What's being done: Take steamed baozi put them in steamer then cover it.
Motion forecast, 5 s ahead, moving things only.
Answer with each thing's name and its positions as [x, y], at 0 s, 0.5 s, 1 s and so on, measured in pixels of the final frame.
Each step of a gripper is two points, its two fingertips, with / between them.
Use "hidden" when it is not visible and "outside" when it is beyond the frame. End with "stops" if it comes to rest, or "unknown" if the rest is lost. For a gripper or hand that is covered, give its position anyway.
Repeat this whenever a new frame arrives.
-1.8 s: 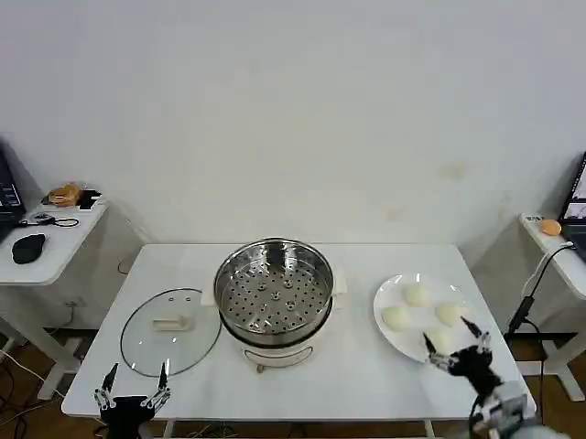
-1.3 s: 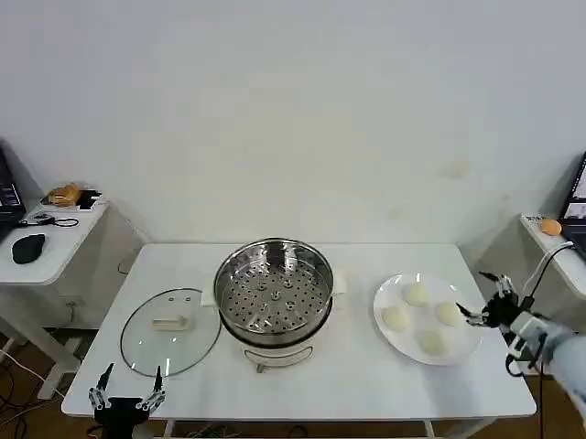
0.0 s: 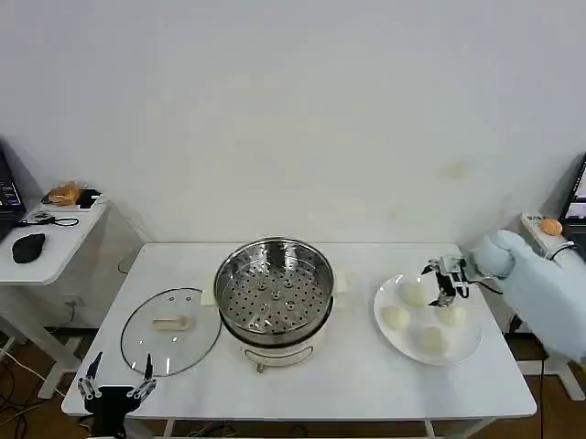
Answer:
white baozi: [416, 294] [416, 294] [415, 294] [414, 294] [418, 277] [395, 237] [336, 231] [299, 244] [286, 253] [272, 262] [270, 264]
robot's left gripper: [107, 350]/[150, 351] [106, 349]/[148, 350] [103, 350]/[146, 351] [104, 350]/[146, 351] [106, 349]/[148, 350] [108, 345]/[150, 346] [102, 345]/[145, 345] [94, 343]/[138, 342] stops
robot's right gripper: [425, 308]/[419, 282] [422, 308]/[415, 283] [419, 309]/[413, 289] [418, 307]/[412, 290] [421, 289]/[415, 271] [395, 240]/[388, 220] [326, 243]/[314, 224] [292, 273]/[274, 258] [284, 269]/[265, 259] [279, 272]/[259, 263] [284, 265]/[259, 253]

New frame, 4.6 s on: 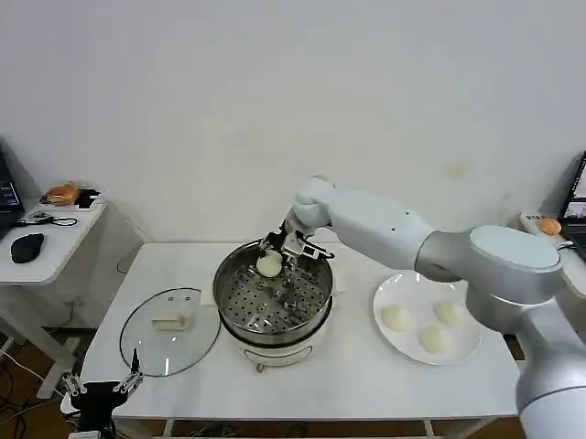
white baozi: [396, 318] [396, 318] [396, 318] [396, 318] [396, 318] [396, 318] [395, 318] [395, 316] [396, 302] [386, 265] [339, 247]
robot's left gripper: [92, 346]/[135, 345] [94, 345]/[138, 344] [105, 335]/[147, 336] [114, 326]/[156, 328] [114, 331]/[155, 333] [110, 333]/[151, 335] [108, 333]/[149, 335] [108, 332]/[149, 334] [108, 329]/[150, 331] [110, 322]/[152, 324] [106, 319]/[148, 321]
robot's right gripper: [282, 272]/[256, 261] [284, 263]/[258, 250] [336, 249]/[315, 227] [417, 291]/[402, 263] [424, 325]/[412, 296] [405, 334]/[397, 306] [397, 332]/[389, 306] [396, 331]/[390, 310] [405, 317]/[398, 296] [395, 276]/[388, 253] [333, 257]/[326, 232]

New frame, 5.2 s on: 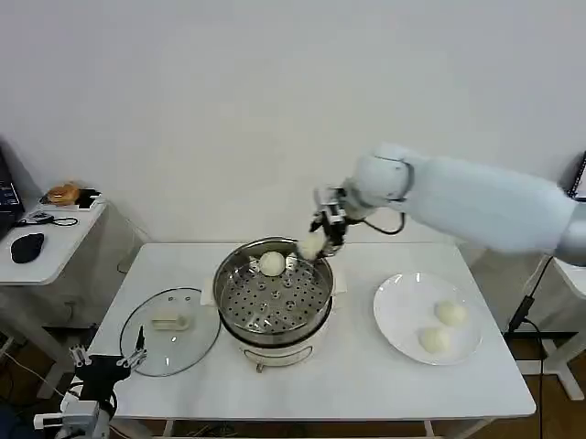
white baozi: [310, 246] [262, 273] [243, 285] stops
robot's left gripper: [101, 320]/[143, 323] [90, 322]/[133, 323] [87, 322]/[130, 323] [87, 321]/[130, 322] [89, 320]/[133, 320] [100, 318]/[143, 321] [116, 321]/[157, 324] [121, 329]/[161, 332] [116, 332]/[156, 335] stops
robot's right gripper: [302, 265]/[297, 241] [257, 290]/[255, 267] [238, 300]/[238, 277] [237, 301]/[238, 273] [253, 288]/[251, 259] [336, 271]/[330, 240] [415, 302]/[407, 271] [448, 344]/[439, 313] [450, 357]/[442, 328] [438, 357]/[431, 328] [435, 355]/[430, 332]

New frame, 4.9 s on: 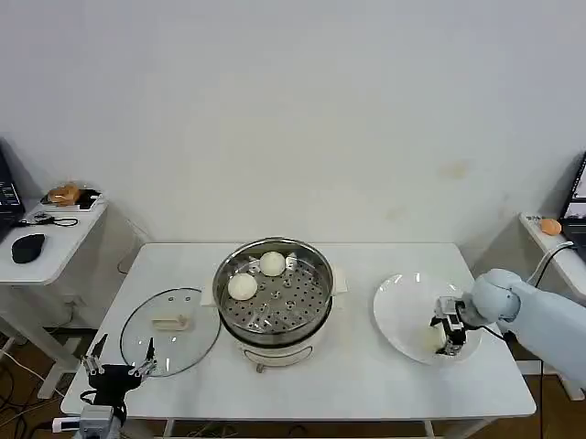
white baozi: [435, 338] [438, 325] [420, 288] [368, 248] [299, 264] [269, 298] [264, 313] [264, 317] stops
robot's left gripper: [112, 331]/[152, 334] [110, 329]/[150, 332] [109, 325]/[150, 328] [102, 326]/[143, 329] [88, 330]/[131, 331] [84, 333]/[127, 334] [82, 333]/[126, 333] [82, 332]/[126, 333] [89, 325]/[131, 327] [103, 316]/[145, 319] [113, 320]/[154, 324]
robot's right gripper: [434, 355]/[429, 332] [437, 347]/[433, 324] [418, 299]/[414, 276] [360, 263]/[353, 239] [299, 285]/[285, 264] [276, 317]/[257, 299] [272, 330]/[250, 315] [276, 328]/[248, 309] [296, 283]/[274, 259] [381, 277]/[368, 249] [442, 310]/[433, 281]

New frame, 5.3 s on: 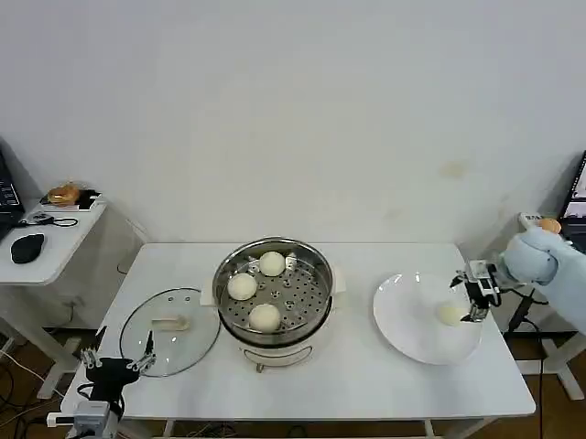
white baozi: [451, 313] [451, 313] [451, 313] [451, 311] [448, 303] [422, 268] [354, 243] [303, 256] [292, 273] [296, 285] [297, 287]
robot's left gripper: [111, 323]/[152, 327] [106, 324]/[147, 328] [103, 323]/[144, 327] [95, 320]/[137, 324] [101, 321]/[142, 325] [113, 319]/[153, 323] [112, 317]/[152, 320] stops
robot's right gripper: [457, 322]/[450, 293] [458, 329]/[452, 302] [451, 329]/[446, 303] [452, 327]/[448, 307] [453, 320]/[449, 300] [421, 280]/[416, 258] [347, 254]/[343, 230] [290, 274]/[288, 250] [293, 294]/[292, 271] [294, 305]/[294, 280] [297, 300]/[296, 272]

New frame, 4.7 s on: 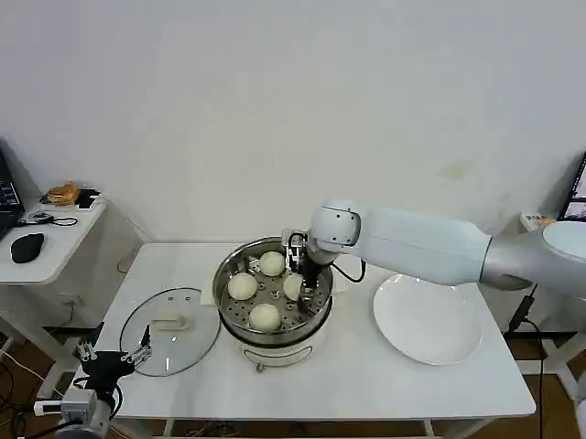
robot's left gripper: [108, 319]/[148, 321] [110, 316]/[150, 318] [112, 319]/[151, 321] [111, 321]/[150, 323] [105, 322]/[144, 329] [133, 324]/[155, 342] [157, 314]/[168, 333] [160, 306]/[168, 326] [162, 300]/[168, 320] [165, 295]/[169, 311] [171, 303]/[171, 303]
robot's right gripper: [296, 306]/[295, 278] [300, 292]/[300, 263] [291, 262]/[299, 232] [299, 235]/[322, 211] [367, 250]/[399, 238] [426, 288]/[462, 282] [452, 309]/[490, 305] [457, 318]/[495, 315] [454, 325]/[492, 323] [450, 328]/[488, 326] [448, 330]/[485, 327]

